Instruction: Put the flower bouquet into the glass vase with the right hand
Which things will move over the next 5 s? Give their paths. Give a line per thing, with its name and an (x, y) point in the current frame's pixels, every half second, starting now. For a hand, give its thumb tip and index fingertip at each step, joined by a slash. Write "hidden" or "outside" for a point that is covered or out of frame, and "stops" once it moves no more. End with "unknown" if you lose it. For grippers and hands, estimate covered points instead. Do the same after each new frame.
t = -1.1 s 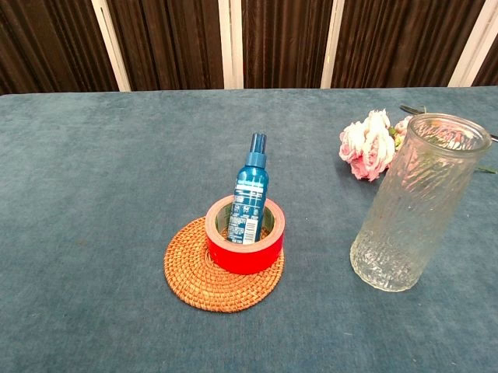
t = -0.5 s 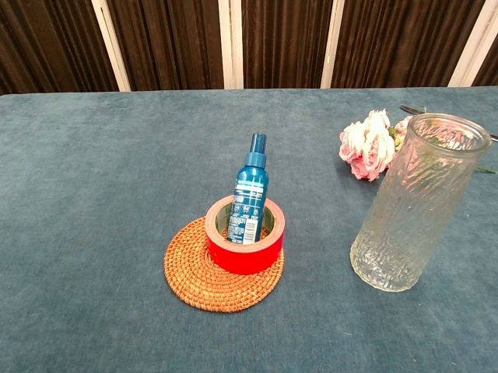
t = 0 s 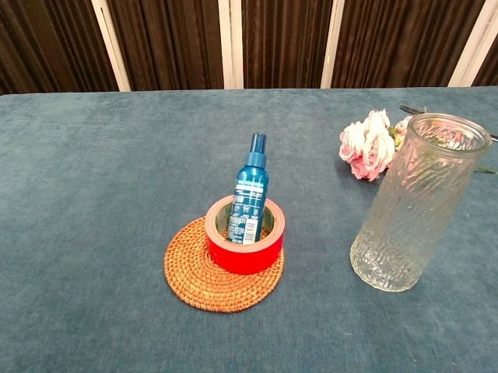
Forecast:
pink flower bouquet: (403, 148) (403, 148) (403, 148) (403, 148) (403, 148) (403, 149) (404, 130) (405, 97) (458, 37) (467, 16) (454, 27)
right robot hand: outside outside (496, 97)/(474, 58) (476, 132)/(415, 99) (428, 143)/(386, 112) (403, 144)/(376, 118) (394, 127)/(378, 99) (389, 99)/(381, 63) outside outside outside

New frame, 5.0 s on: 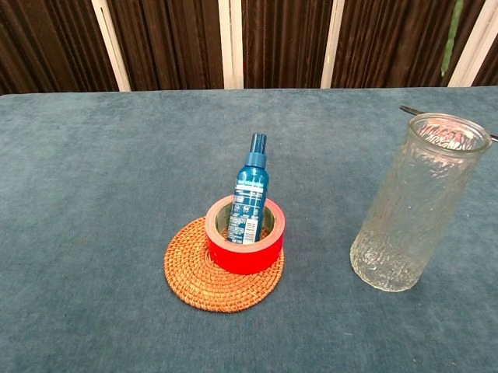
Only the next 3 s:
pink flower bouquet: (454, 27) (463, 37) (462, 46) (450, 61) (436, 82) (439, 87) (439, 89)

